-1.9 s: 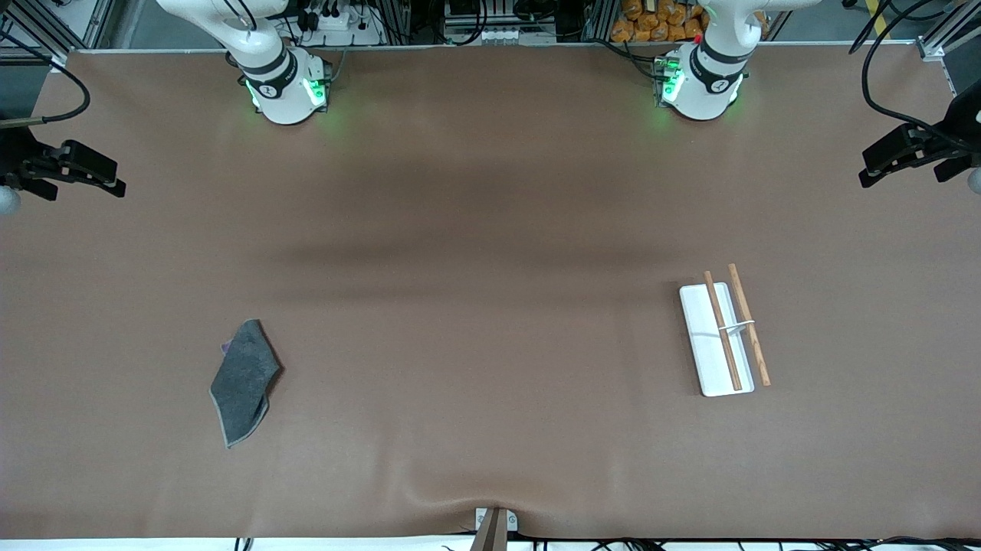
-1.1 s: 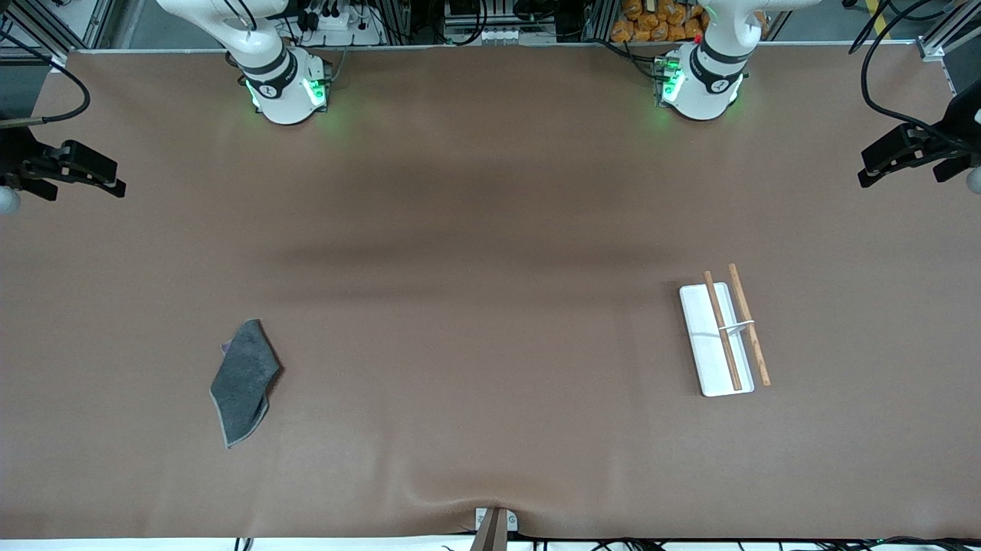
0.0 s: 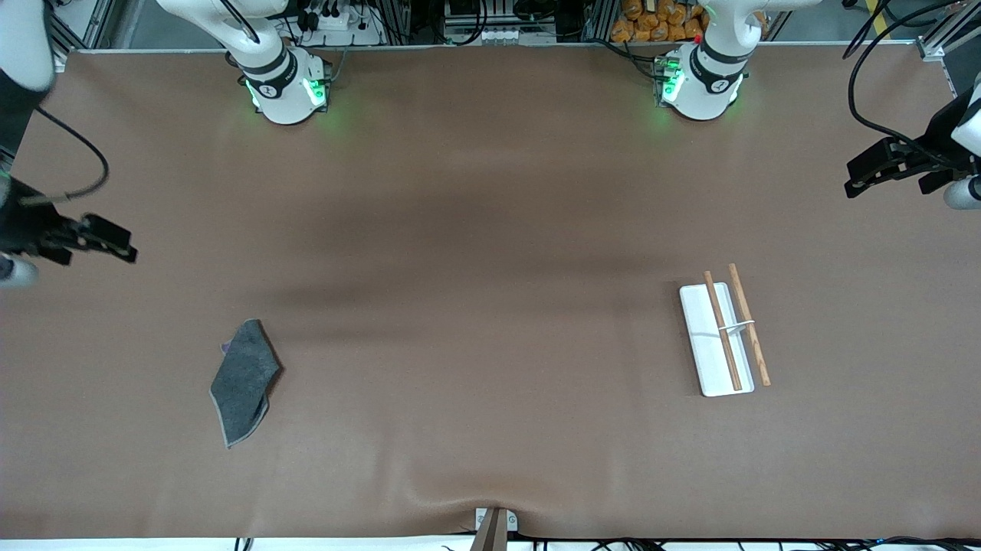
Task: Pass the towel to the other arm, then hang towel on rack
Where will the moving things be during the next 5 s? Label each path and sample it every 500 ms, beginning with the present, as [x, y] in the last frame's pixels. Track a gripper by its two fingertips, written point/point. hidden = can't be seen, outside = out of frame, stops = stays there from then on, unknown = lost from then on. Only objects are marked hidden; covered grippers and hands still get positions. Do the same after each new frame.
dark grey towel: [245, 381] [245, 381] [245, 381] [245, 381] [245, 381] [245, 381] [245, 381] [245, 381] [243, 381] [239, 383] [276, 373]
robot's left gripper: [850, 192]/[918, 188] [843, 201]/[910, 197] [828, 210]/[894, 207] [820, 213]/[885, 211] [809, 211]/[874, 211] stops
robot's right gripper: [71, 258]/[132, 256] [107, 308]/[160, 309] [111, 326]/[159, 329] [160, 335]/[198, 345] [192, 345]/[223, 363] [201, 350]/[231, 367] [214, 344]/[241, 362] [219, 341]/[246, 359] [228, 346]/[242, 355] [235, 354]/[237, 356] [221, 352]/[223, 353]

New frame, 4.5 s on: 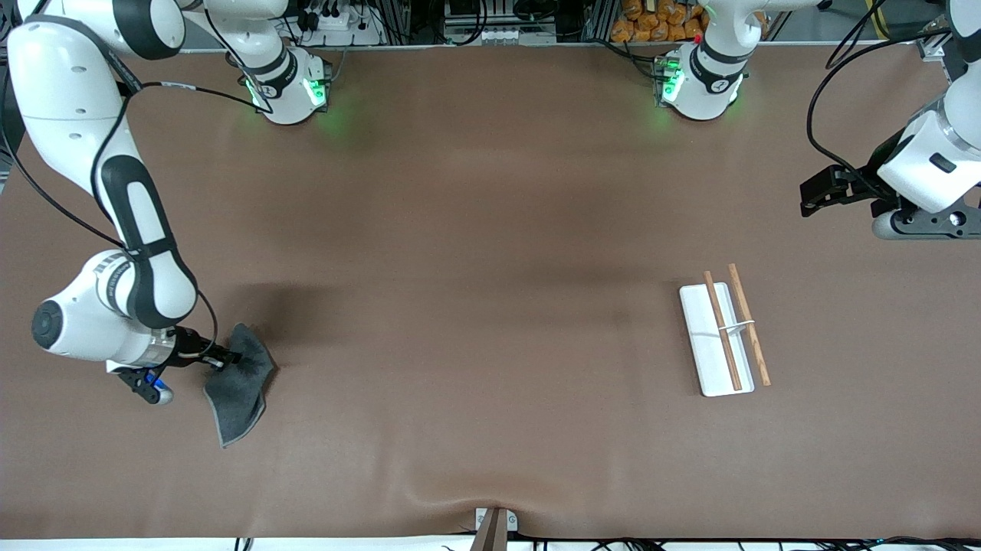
dark grey towel: [239, 383] [280, 373] [320, 363] [368, 348] [449, 318] [498, 299] [517, 300] stops
robot's left gripper: [805, 211]/[870, 211] [805, 211]/[870, 211] [805, 212]/[870, 211] [792, 213]/[855, 207] [767, 219]/[826, 207] [748, 233]/[801, 219] [718, 261]/[766, 246] [678, 302]/[716, 286] [627, 328]/[662, 313] [584, 339]/[613, 330] [549, 343]/[570, 336]
robot's right gripper: [234, 355]/[236, 357] [224, 352]/[226, 353] [296, 350]/[299, 351] [364, 338]/[366, 340] [455, 300]/[458, 302] [503, 280]/[506, 281] [519, 285]/[522, 287] stops

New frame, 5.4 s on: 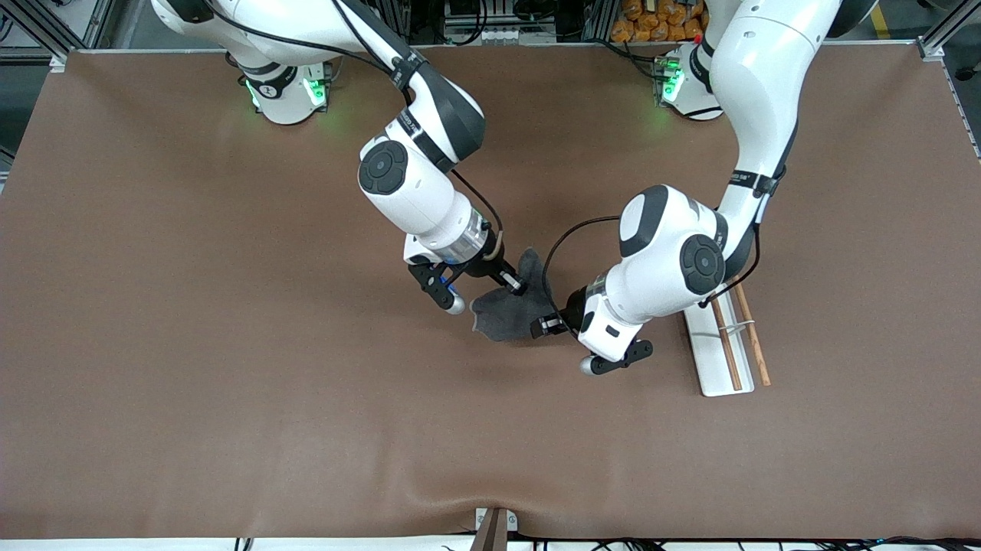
dark grey towel: [517, 302] [515, 302] [512, 302] [508, 302] [509, 302] [529, 303] [628, 314] [721, 312] [751, 312] [771, 313] [754, 317]
robot's left gripper: [533, 333]/[554, 327] [533, 335]/[553, 328] [525, 330]/[542, 323] [524, 322]/[535, 318] [528, 319]/[529, 319] [552, 316]/[553, 316] [635, 310]/[636, 310] [744, 307]/[745, 307] [799, 304]/[800, 305] [791, 307]/[792, 307] [775, 310]/[776, 311]
robot's right gripper: [519, 288]/[522, 290] [519, 289]/[522, 291] [519, 289]/[521, 291] [518, 290]/[521, 292] [518, 290]/[521, 292] [518, 290]/[521, 292] [505, 284]/[526, 303] [481, 286]/[513, 312] [411, 291]/[450, 313] [330, 305]/[373, 322] [260, 314]/[307, 320]

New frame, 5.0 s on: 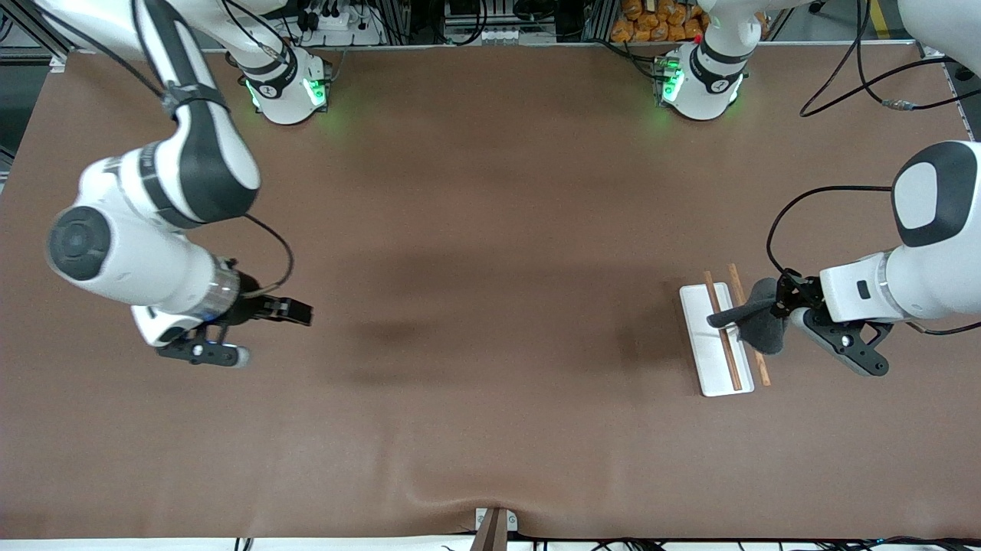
dark grey towel: [754, 317] [755, 324] [746, 324] [738, 324] stops
robot's left gripper: [775, 310]/[776, 311] [777, 318]/[778, 319] [771, 322]/[772, 322] [765, 328]/[766, 329] [761, 335]/[761, 335] [751, 332]/[770, 345] [773, 316]/[815, 343] [834, 289]/[892, 319] [862, 249]/[930, 279] [878, 246]/[949, 266] [877, 225]/[945, 231]
robot's right gripper: [260, 314]/[307, 320] [156, 283]/[206, 278] [96, 241]/[155, 232] [73, 213]/[135, 210] [69, 211]/[132, 210] [23, 198]/[88, 200] [25, 193]/[88, 197] [19, 195]/[83, 199] [20, 192]/[84, 197] stops

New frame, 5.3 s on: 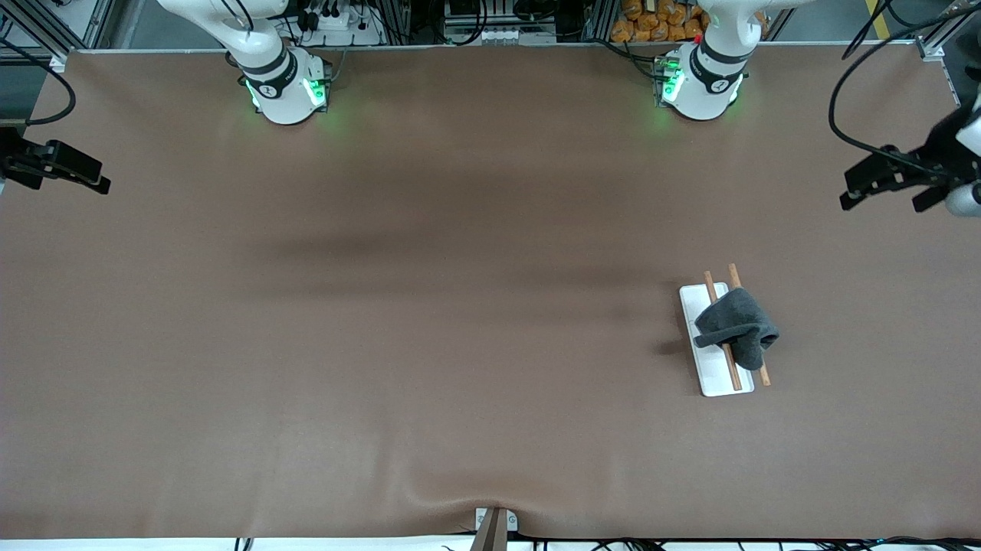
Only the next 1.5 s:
robot's left gripper: [846, 205]/[913, 206] [836, 178]/[900, 174] [839, 178]/[908, 175] [850, 175]/[921, 176]

